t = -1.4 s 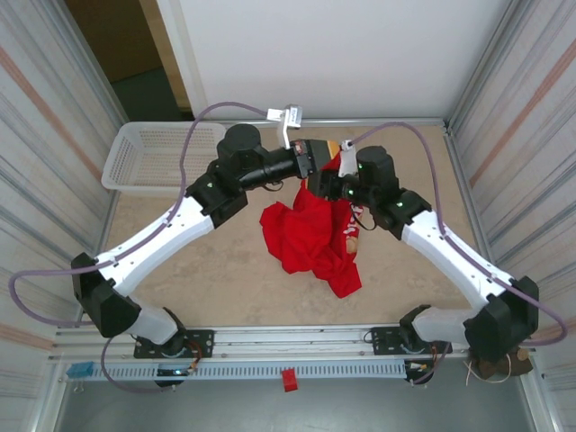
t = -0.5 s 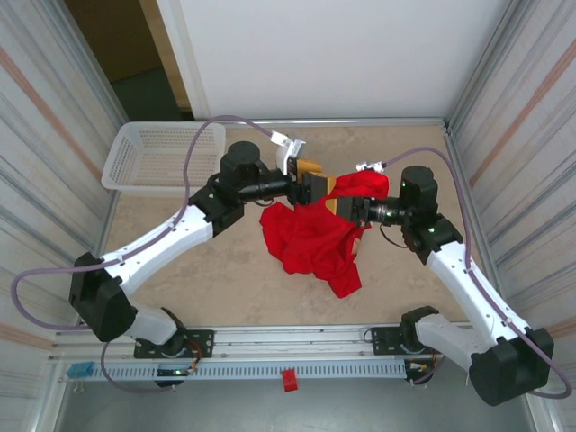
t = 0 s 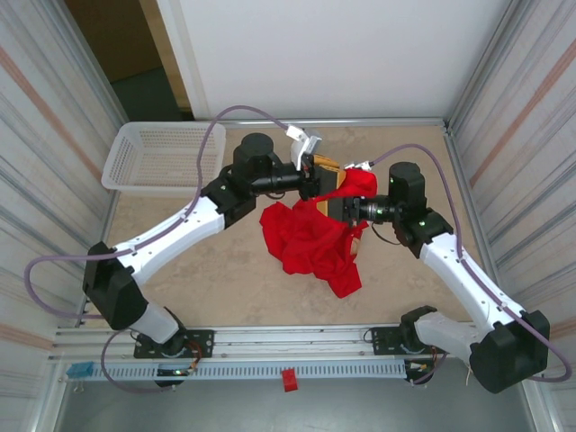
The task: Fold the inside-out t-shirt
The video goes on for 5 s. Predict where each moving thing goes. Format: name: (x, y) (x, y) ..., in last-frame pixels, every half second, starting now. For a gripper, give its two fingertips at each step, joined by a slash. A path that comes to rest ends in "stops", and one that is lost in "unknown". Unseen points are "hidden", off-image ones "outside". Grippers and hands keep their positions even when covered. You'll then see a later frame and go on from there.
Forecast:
red t-shirt: (320, 229) (318, 228) (316, 226) (316, 225) (316, 221) (313, 197) (329, 199) (334, 203) (338, 207) (362, 191) (395, 179)
robot's left gripper: (339, 168)/(344, 176) (316, 151)/(316, 151) (310, 149)/(310, 149) (309, 150)/(309, 150) (296, 145)/(296, 145) (280, 75)/(280, 75) (308, 122)/(316, 123) (271, 199)/(285, 194) (301, 211)/(316, 208) (270, 160)/(271, 160) (234, 113)/(234, 113)
robot's right gripper: (318, 204)/(318, 204) (326, 193)/(335, 193) (339, 185)/(357, 183) (336, 170)/(337, 170) (345, 171)/(345, 171) (347, 86)/(347, 86) (403, 144)/(403, 144) (409, 182)/(409, 182) (417, 149)/(417, 149) (480, 72)/(480, 72) (521, 23)/(521, 23)

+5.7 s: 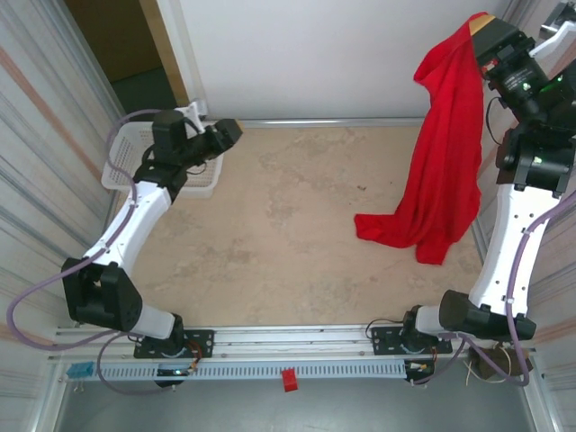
red t-shirt: (441, 162) (418, 155) (396, 149) (411, 158) (412, 160) (408, 156) (407, 144) (389, 140) (348, 183) (336, 198) (335, 184)
robot's left gripper: (232, 135)/(243, 128) (307, 188)/(321, 188) (320, 191)/(335, 191) (319, 210)/(336, 211) (333, 214)/(350, 217) (344, 213)/(344, 213) (249, 103)/(249, 103) (200, 78)/(200, 78) (225, 110)/(225, 110) (248, 123)/(257, 121) (236, 152)/(258, 148)
robot's right gripper: (480, 19)/(480, 19) (478, 5)/(478, 5) outside outside outside outside outside outside (458, 58)/(458, 58) (408, 85)/(413, 94) (410, 143)/(424, 160)

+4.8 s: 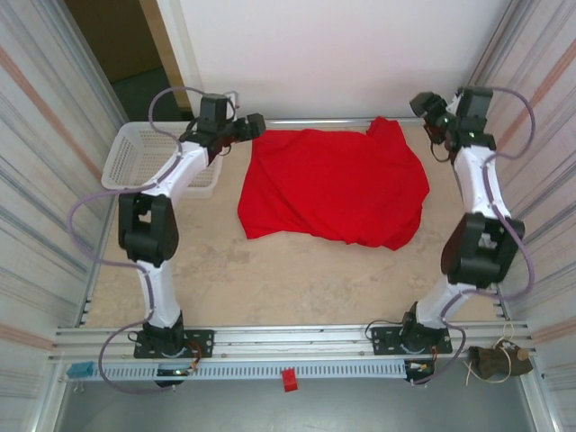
red t-shirt: (335, 184) (335, 184) (335, 184) (335, 189) (338, 199) (342, 203) (343, 203) (342, 203) (333, 199) stops
robot's left gripper: (240, 128)/(261, 124) (243, 208)/(265, 203) (247, 223)/(266, 218) (252, 215)/(253, 215) (240, 197)/(245, 196) (247, 231)/(265, 228) (246, 246)/(263, 244) (253, 237)/(254, 237) (227, 216)/(227, 216) (228, 221)/(228, 221) (227, 221)/(227, 221)
robot's right gripper: (414, 103)/(425, 120) (398, 212)/(414, 231) (388, 228)/(401, 243) (393, 228)/(393, 228) (402, 204)/(402, 204) (394, 179)/(407, 193) (385, 241)/(400, 255) (393, 240)/(411, 259) (397, 236)/(410, 255) (380, 242)/(394, 257) (386, 245)/(386, 245)

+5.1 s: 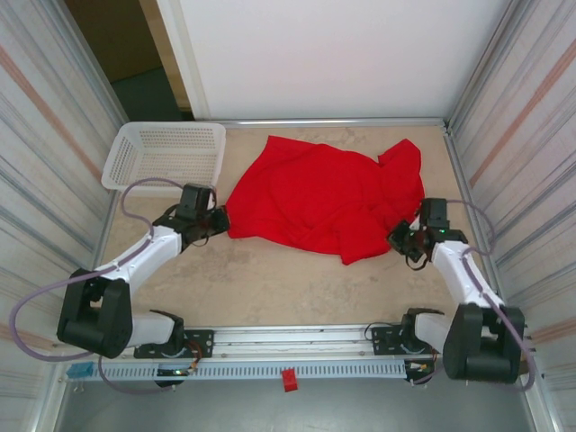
red t-shirt: (331, 198) (335, 164) (320, 130) (312, 141) (341, 81) (372, 79) (354, 144) (347, 110) (357, 118) (332, 179) (325, 198)
robot's left gripper: (226, 220)/(226, 220) (187, 148)/(187, 148) (127, 51)/(127, 51) (158, 51)/(158, 51) (192, 12)/(192, 12) (175, 44)/(175, 44) (198, 41)/(198, 41) (222, 36)/(222, 36) (222, 73)/(222, 73) (230, 213)/(230, 213) (219, 249)/(219, 249)
robot's right gripper: (389, 239)/(389, 239) (470, 129)/(470, 129) (550, 37)/(550, 37) (515, 32)/(515, 32) outside outside (546, 1)/(546, 1) (502, 13)/(502, 13) (493, 60)/(493, 60) (404, 233)/(404, 233) (404, 274)/(404, 274)

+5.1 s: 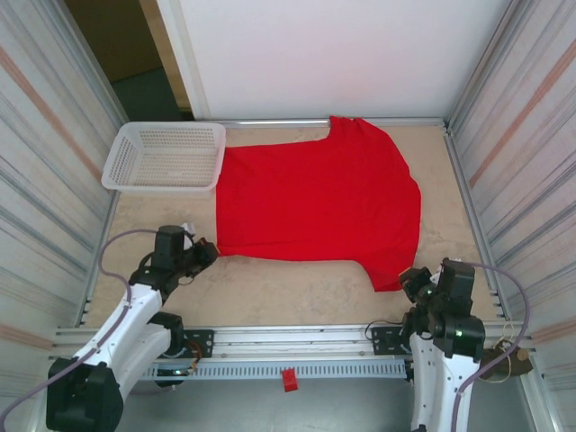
red t-shirt: (325, 199) (324, 195) (324, 191) (323, 186) stops
robot's left gripper: (217, 250)/(217, 250) (220, 235)/(220, 235) (222, 217)/(222, 217) (223, 205)/(223, 205) (214, 201)/(228, 193) (212, 217)/(227, 209) (214, 220)/(230, 211) (215, 219)/(230, 210) (215, 219)/(230, 210) (218, 222)/(233, 213) (221, 223)/(236, 215)
robot's right gripper: (404, 274)/(404, 274) (404, 251)/(404, 251) (409, 218)/(409, 218) (407, 190)/(407, 190) (396, 162)/(405, 175) (382, 208)/(395, 220) (380, 208)/(393, 216) (383, 216)/(383, 216) (382, 178)/(382, 178) (341, 167)/(352, 171) (381, 180)/(393, 187)

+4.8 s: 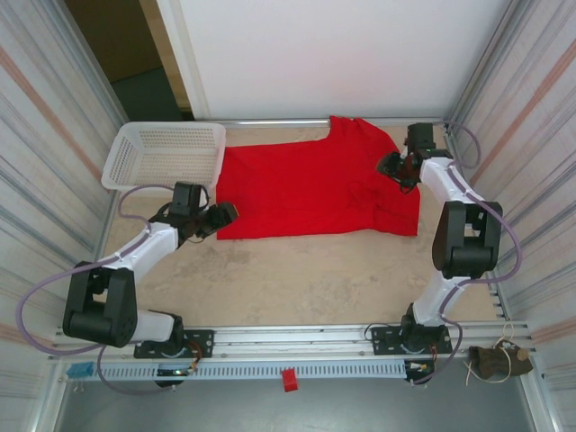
red t-shirt: (322, 183) (322, 183) (322, 183) (322, 183) (323, 183) (324, 187) (327, 196) (329, 199) (331, 202) stops
robot's left gripper: (220, 223)/(235, 215) (220, 220)/(236, 212) (214, 227)/(231, 218) (216, 236)/(233, 227) (218, 234)/(232, 227) (225, 226)/(225, 226) (212, 234)/(212, 234) (210, 240)/(224, 233) (223, 252)/(237, 249) (224, 246)/(238, 243) (231, 239)/(232, 239)
robot's right gripper: (380, 170)/(393, 177) (379, 184)/(379, 184) (390, 173)/(404, 186) (409, 213)/(421, 232) (402, 219)/(406, 225) (427, 228)/(427, 228) (430, 253)/(430, 253) (426, 254)/(426, 254) stops

